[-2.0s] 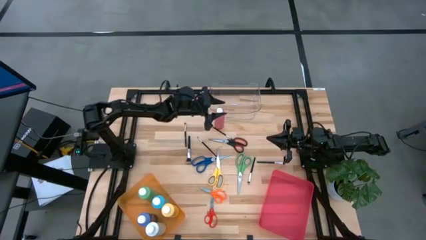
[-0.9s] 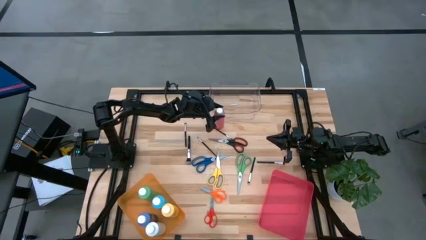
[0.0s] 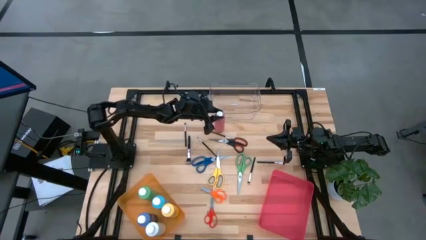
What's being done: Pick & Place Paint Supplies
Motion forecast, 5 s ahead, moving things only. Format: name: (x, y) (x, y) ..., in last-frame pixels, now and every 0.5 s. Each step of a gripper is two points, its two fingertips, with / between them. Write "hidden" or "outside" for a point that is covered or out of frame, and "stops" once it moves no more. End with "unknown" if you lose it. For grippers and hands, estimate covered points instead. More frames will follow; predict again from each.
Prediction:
red paint bottle: (219, 122) (203, 122) (170, 131) (164, 136) (162, 133) (162, 133) (161, 134) (160, 131) (152, 128) (145, 140) (143, 148)
robot's left gripper: (222, 112)/(223, 116) (204, 112)/(205, 118) (167, 119)/(168, 125) (165, 124)/(166, 129) (163, 119)/(164, 125) (163, 119)/(165, 124) (161, 120)/(162, 126) (158, 116)/(159, 122) (152, 114)/(154, 119) (147, 124)/(149, 129) (146, 135)/(147, 139)

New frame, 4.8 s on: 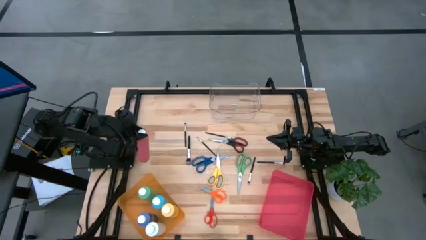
red paint bottle: (143, 146) (142, 151) (150, 169) (144, 170) (143, 173) (144, 181) (149, 182) stops
robot's left gripper: (145, 130)/(147, 134) (146, 136)/(147, 141) (152, 157)/(151, 163) (144, 159)/(141, 165) (143, 163)/(140, 168) (145, 172)/(141, 179) (149, 174)/(146, 180) (151, 176)/(148, 182) (152, 177)/(148, 185) (152, 176)/(147, 186) (151, 177)/(144, 188)

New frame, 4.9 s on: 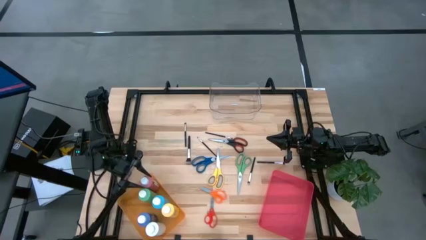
robot's left gripper: (151, 177)/(145, 188) (143, 161)/(137, 174) (147, 130)/(148, 142) (158, 111)/(167, 121) (187, 119)/(190, 131) (193, 124)/(198, 133) (187, 136)/(193, 142) (179, 145)/(186, 149) (185, 144)/(192, 147) (181, 127)/(189, 129) (183, 125)/(190, 127)

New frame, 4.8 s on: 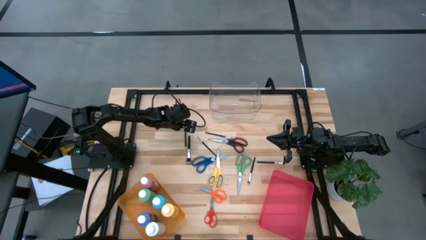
thin black paintbrush: (185, 135) (183, 135) (181, 135) (182, 137) (186, 137) (192, 133) (198, 137) (200, 134) (212, 111) (220, 97) (224, 91)
robot's left gripper: (182, 123)/(190, 125) (182, 124)/(190, 126) (182, 126)/(186, 127) (184, 127)/(184, 127) (191, 126)/(191, 126) (198, 118)/(198, 118) (203, 127)/(203, 127) (206, 125)/(206, 125) (216, 99)/(216, 99) (231, 80)/(231, 80) (231, 83)/(232, 83)

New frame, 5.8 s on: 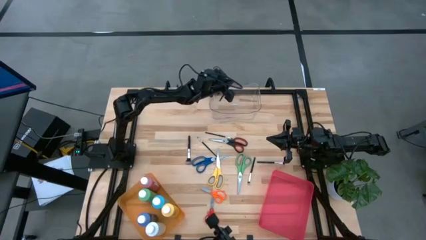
thin black paintbrush: (225, 91) (227, 88) (226, 99) (224, 99) stops
robot's left gripper: (233, 81)/(233, 82) (236, 80)/(236, 80) (235, 90)/(235, 90) (232, 91)/(232, 91) (231, 92)/(231, 92) (231, 93)/(231, 94) (231, 93)/(231, 94) (233, 81)/(238, 87) (197, 71)/(197, 72) (175, 128)/(175, 128) (177, 147)/(177, 147)

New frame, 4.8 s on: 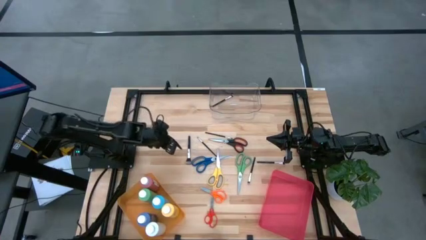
wide black paintbrush: (188, 150) (188, 150) (188, 150) (188, 150) (188, 150) (188, 150) (189, 150) (191, 150) (194, 144) (205, 135) (215, 137)
robot's left gripper: (172, 141)/(172, 141) (181, 148)/(181, 148) (185, 150)/(189, 151) (180, 156)/(190, 158) (183, 160)/(191, 161) (181, 160)/(188, 162) (181, 161)/(187, 162) (184, 161)/(184, 161) (188, 155)/(188, 155) (200, 144)/(200, 144) (210, 164)/(210, 164)

